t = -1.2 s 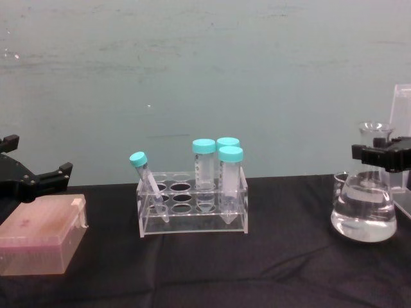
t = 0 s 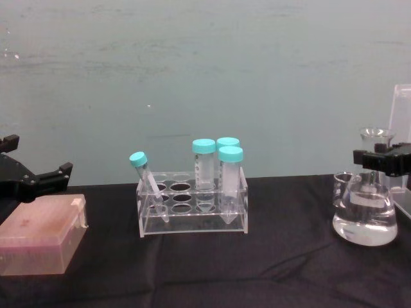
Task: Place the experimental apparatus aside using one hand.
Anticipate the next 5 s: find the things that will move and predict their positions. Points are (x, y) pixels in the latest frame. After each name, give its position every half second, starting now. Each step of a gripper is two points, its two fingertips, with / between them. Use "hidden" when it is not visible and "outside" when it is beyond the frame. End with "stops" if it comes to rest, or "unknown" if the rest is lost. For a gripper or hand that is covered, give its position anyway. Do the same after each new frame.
robot's right gripper: (359, 155)/(376, 149) (358, 157)/(376, 151) (356, 159)/(373, 154) (356, 161)/(373, 155) (355, 163)/(374, 157) (347, 166)/(382, 155) (346, 165)/(384, 153) (346, 164)/(384, 152) (352, 162)/(392, 150) (359, 160)/(399, 148) (355, 165)/(396, 152)

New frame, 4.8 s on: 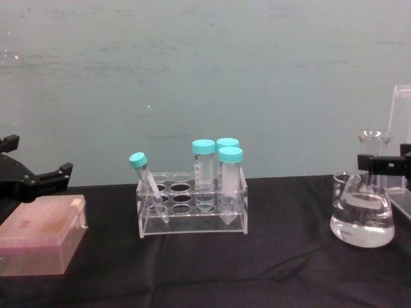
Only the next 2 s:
robot's right gripper: (362, 162)/(403, 150) (334, 170)/(372, 155) (307, 165)/(342, 147) (273, 164)/(306, 143) (269, 166)/(301, 145)

